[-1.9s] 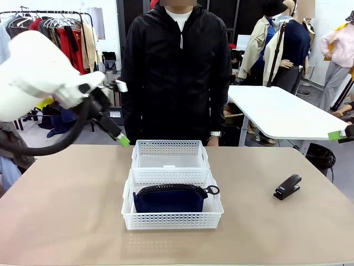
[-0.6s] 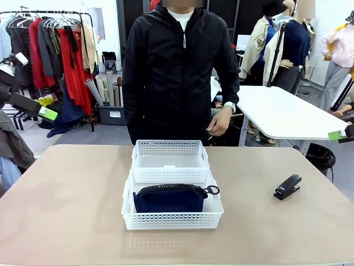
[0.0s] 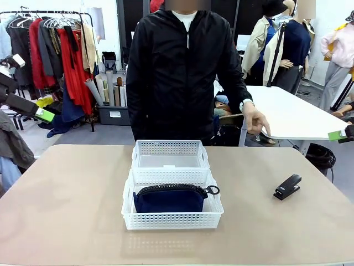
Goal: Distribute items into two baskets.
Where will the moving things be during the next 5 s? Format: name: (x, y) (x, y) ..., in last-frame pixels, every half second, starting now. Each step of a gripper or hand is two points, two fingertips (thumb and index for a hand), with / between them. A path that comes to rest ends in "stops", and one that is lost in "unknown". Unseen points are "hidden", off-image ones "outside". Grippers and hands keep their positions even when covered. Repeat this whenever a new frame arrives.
hand on the right: (249, 131)/(269, 135) (258, 155)/(284, 165) (258, 155)/(284, 166) (258, 156)/(284, 167) (257, 156)/(282, 167) (254, 155)/(279, 166) stops
robot's right gripper: (338, 141)/(329, 136) (338, 141)/(329, 136) (338, 141)/(329, 136) (338, 141)/(329, 136) (331, 142)/(321, 136) (323, 146)/(304, 135) (323, 157)/(297, 145) (317, 165)/(288, 150) (305, 169)/(278, 155) (303, 165)/(278, 152) (302, 174)/(277, 161)

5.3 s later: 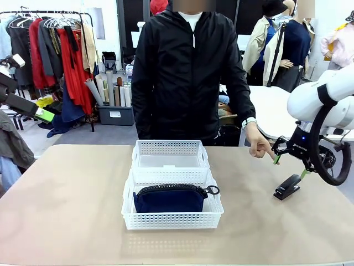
black stapler: (288, 187) (288, 187) (288, 187) (288, 187) (288, 187) (288, 187) (288, 187) (285, 187) (285, 187) (288, 183) (298, 170)
hand on the right: (253, 155)/(279, 164) (254, 155)/(279, 164) (254, 155)/(280, 163) (251, 154)/(276, 162) (244, 151)/(264, 160) (216, 154)/(220, 160) (215, 154)/(220, 160) stops
robot's right gripper: (301, 177)/(277, 164) (299, 183)/(276, 169) (298, 189)/(275, 175) (298, 192)/(275, 178) (298, 192)/(275, 179) (298, 192)/(275, 179) (295, 193)/(275, 181) (289, 195)/(279, 190) (288, 195)/(279, 190) (288, 194)/(279, 189) (305, 174)/(294, 171)

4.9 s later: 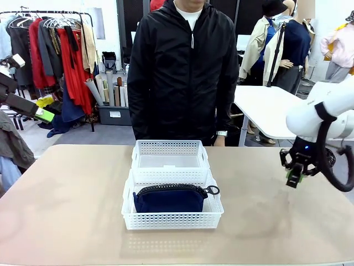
black stapler: (295, 175) (309, 154) (303, 141) (302, 133) (301, 132) (301, 131) (301, 131) (299, 131) (287, 131) (268, 128) (243, 124)
hand on the left: outside outside outside outside outside (166, 135)/(161, 143) (179, 120)/(173, 134) (179, 123)/(171, 138) (181, 122)/(174, 136) (182, 122)/(174, 135) (179, 122)/(172, 135)
hand on the right: (213, 154)/(217, 160) (212, 153)/(216, 159) (211, 153)/(215, 159) (211, 152)/(215, 159) (210, 153)/(214, 159) (210, 153)/(214, 159) (210, 153)/(214, 159) (213, 151)/(218, 157) (217, 152)/(221, 158) stops
robot's right gripper: (300, 180)/(290, 176) (315, 155)/(304, 154) (307, 144)/(299, 146) (305, 134)/(299, 137) (304, 135)/(298, 137) (304, 135)/(298, 137) (304, 135)/(298, 137) (304, 135)/(298, 137) (299, 136)/(293, 139) (270, 131)/(265, 135) (245, 128)/(241, 132)

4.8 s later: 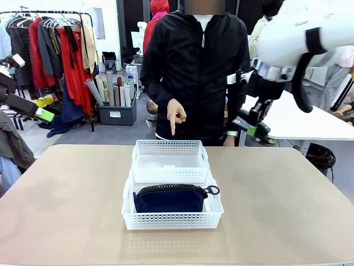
black stapler: (252, 126) (229, 122) (206, 130) (195, 135) (183, 140) (175, 147) (174, 154) (174, 159) (174, 162) stops
hand on the left: (180, 122)/(173, 135) (176, 123)/(170, 136) (170, 123)/(164, 136) (170, 124)/(164, 137) (170, 125)/(163, 138) (169, 126)/(162, 139) (168, 127)/(161, 140) (168, 127)/(161, 140) outside outside outside
hand on the right: (222, 152)/(226, 158) (214, 153)/(218, 159) (207, 153)/(212, 159) stops
robot's right gripper: (254, 130)/(250, 134) (231, 127)/(228, 131) (209, 134)/(206, 138) (194, 138)/(191, 143) (184, 141)/(181, 146) (179, 148)/(177, 153) (179, 158)/(177, 162) (179, 163)/(176, 167) (179, 165)/(177, 169) (179, 165)/(176, 170) (181, 154)/(176, 164)

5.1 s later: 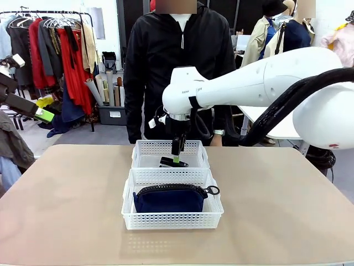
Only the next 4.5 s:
robot's right gripper: (182, 151)/(176, 161) (181, 146)/(176, 156) (182, 147)/(176, 158) (182, 147)/(176, 157) (188, 141)/(181, 150) (208, 132)/(201, 136) (237, 127)/(231, 129) (271, 131)/(268, 132) (283, 135)/(284, 134) (289, 134)/(292, 132)

